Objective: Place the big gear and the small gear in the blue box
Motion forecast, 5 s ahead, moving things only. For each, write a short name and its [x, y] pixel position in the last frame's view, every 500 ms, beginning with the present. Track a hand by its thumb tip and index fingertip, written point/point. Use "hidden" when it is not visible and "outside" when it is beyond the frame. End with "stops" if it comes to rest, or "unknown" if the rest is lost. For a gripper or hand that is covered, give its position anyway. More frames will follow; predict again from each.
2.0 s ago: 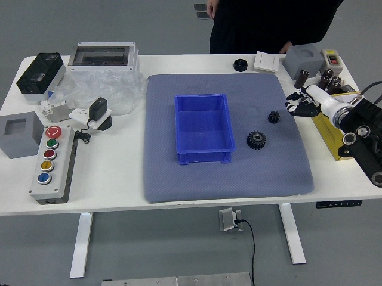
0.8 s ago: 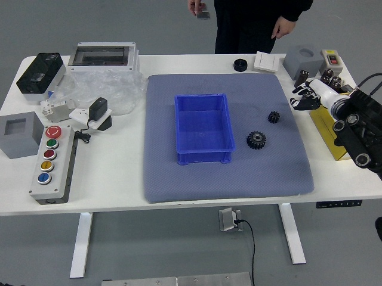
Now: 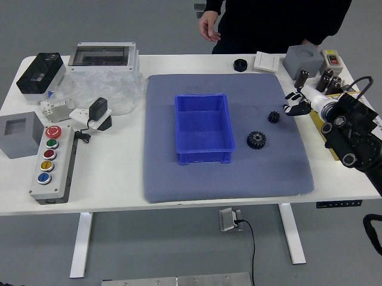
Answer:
small black gear: [274, 117] [274, 117] [274, 117] [274, 117] [274, 117] [274, 117] [275, 114] [277, 104] [275, 96] [266, 89] [245, 89]
white and black robot hand: [284, 108]/[285, 98] [279, 111]/[281, 101] [271, 120]/[272, 108] [271, 124]/[271, 110] [271, 126]/[271, 111] [272, 125]/[272, 111] [273, 122]/[273, 109] [276, 111]/[275, 102] [275, 104]/[273, 94] [266, 97]/[264, 86] [247, 100]/[243, 85]
human hand on the left: [213, 37]/[215, 41] [209, 41]/[210, 46] [200, 54]/[198, 59] [194, 45]/[195, 52] [191, 26]/[191, 31] [188, 18]/[188, 21] [193, 20]/[192, 23] [199, 17]/[197, 20] [195, 14]/[193, 17] outside outside
human hand on the right: [298, 51]/[303, 54] [307, 52]/[312, 55] [299, 51]/[304, 54] [305, 53]/[309, 56] outside outside outside outside [290, 49]/[295, 52] [265, 45]/[272, 47] [263, 41]/[269, 43]

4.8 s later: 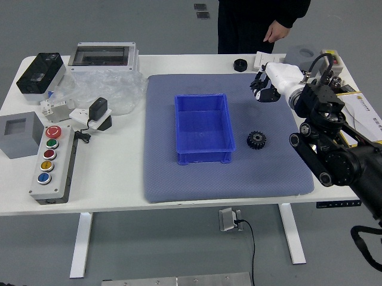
small black gear: [256, 85] [229, 95] [210, 112] [193, 135] [184, 145] stops
big black gear: [256, 140] [256, 140] [256, 140] [256, 140] [256, 140] [256, 140] [256, 140] [256, 140] [257, 139] [258, 136] [260, 127]
white and black robot hand: [257, 95]/[254, 82] [231, 106]/[227, 90] [213, 122]/[208, 105] [204, 130]/[201, 104] [221, 127]/[222, 97] [246, 132]/[248, 106] [254, 150]/[253, 126] [249, 150]/[250, 127] [251, 146]/[252, 128] [252, 142]/[253, 127] [256, 133]/[257, 118]

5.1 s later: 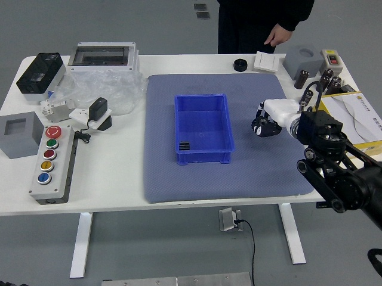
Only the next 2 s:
big black gear: [261, 125] [260, 119] [254, 112] [232, 108] [215, 110]
white and black robot hand: [257, 131]/[257, 116] [257, 125]/[257, 109] [252, 119]/[251, 102] [230, 116]/[228, 98] [214, 119]/[211, 101]
human hand on the left: outside [193, 1]/[190, 2] [190, 8]/[188, 11] [192, 11]/[189, 15] [183, 17]/[180, 20]
human hand on the right: [264, 44]/[272, 46] [269, 49]/[277, 50] [291, 50]/[297, 54] [294, 51]/[299, 54] [285, 52]/[290, 55]

